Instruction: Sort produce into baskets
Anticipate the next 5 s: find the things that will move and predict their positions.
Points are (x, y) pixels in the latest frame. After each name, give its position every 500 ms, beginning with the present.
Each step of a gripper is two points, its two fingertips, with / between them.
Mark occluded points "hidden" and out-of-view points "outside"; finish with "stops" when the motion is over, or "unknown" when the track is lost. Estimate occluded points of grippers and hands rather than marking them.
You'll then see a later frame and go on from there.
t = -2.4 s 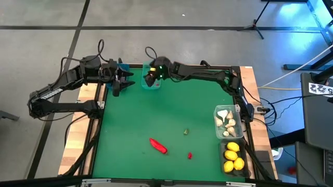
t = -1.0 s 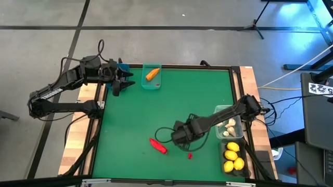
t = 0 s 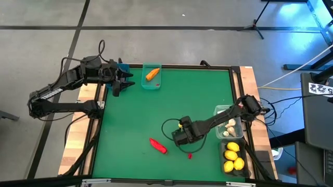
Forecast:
robot's right gripper: (180, 132)/(189, 129) (182, 135)/(192, 133) (185, 135)/(189, 134) (183, 134)/(183, 134) (167, 128)/(173, 122) (167, 126)/(174, 120) (168, 126)/(174, 121) (169, 124)/(171, 123) (156, 101)/(158, 100) (156, 68)/(159, 68) (152, 67)/(155, 66)

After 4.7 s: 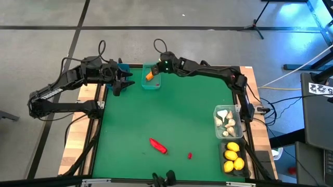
robot's right gripper: (156, 66)/(158, 65) (150, 67)/(154, 66) (148, 68)/(152, 66) (175, 111)/(178, 104) (183, 156)/(188, 149) (184, 161)/(192, 153) (187, 160)/(194, 154) (187, 156)/(190, 154) (176, 142)/(178, 139) (153, 92)/(155, 90) (151, 76)/(154, 74)

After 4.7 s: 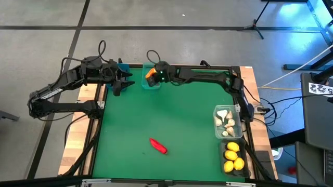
long red pepper: (158, 146) (158, 146) (158, 146) (158, 146) (158, 146) (159, 146) (157, 124) (154, 98) (152, 71) (150, 75) (154, 76)
robot's left gripper: (132, 75)/(134, 82) (132, 75)/(134, 82) (132, 75)/(134, 83) (132, 76)/(134, 83) (131, 77)/(133, 84) (131, 77)/(134, 84) (131, 77)/(133, 84) (129, 76)/(131, 83) (119, 69)/(122, 77) stops
robot's right gripper: (150, 78)/(153, 77) (150, 76)/(155, 74) (151, 105)/(155, 101) (155, 142)/(158, 135) (155, 150)/(160, 140) (159, 146)/(163, 141) (157, 138)/(160, 134) (150, 105)/(153, 102) (149, 71)/(152, 69) (147, 65)/(153, 62) (142, 68)/(149, 65)

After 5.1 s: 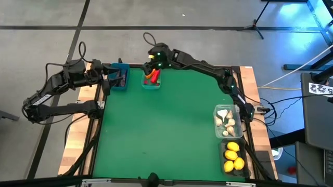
robot's left gripper: (119, 70)/(123, 78) (119, 71)/(123, 77) (119, 71)/(123, 78) (115, 70)/(112, 81) (83, 72)/(77, 85) (79, 77)/(73, 88) (74, 85)/(69, 96) (95, 86)/(93, 97) (117, 86)/(115, 96) (127, 93)/(123, 101) (129, 100)/(124, 109)
robot's right gripper: (141, 68)/(147, 64) (154, 65)/(159, 58) (187, 84)/(187, 73) (221, 86)/(219, 73) (231, 95)/(228, 83) (231, 102)/(227, 92) (225, 106)/(221, 97) (219, 111)/(215, 102) (220, 111)/(215, 102) (219, 111)/(214, 103) (216, 115)/(212, 106)

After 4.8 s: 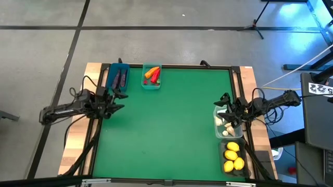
robot's left gripper: (128, 97)/(125, 105) (130, 104)/(126, 113) (132, 104)/(130, 113) (128, 101)/(125, 110) (130, 102)/(128, 111) (132, 104)/(130, 111) (132, 103)/(131, 112) (132, 100)/(131, 109) stops
robot's right gripper: (217, 114)/(214, 104) (211, 117)/(209, 108) (210, 118)/(208, 109) stops

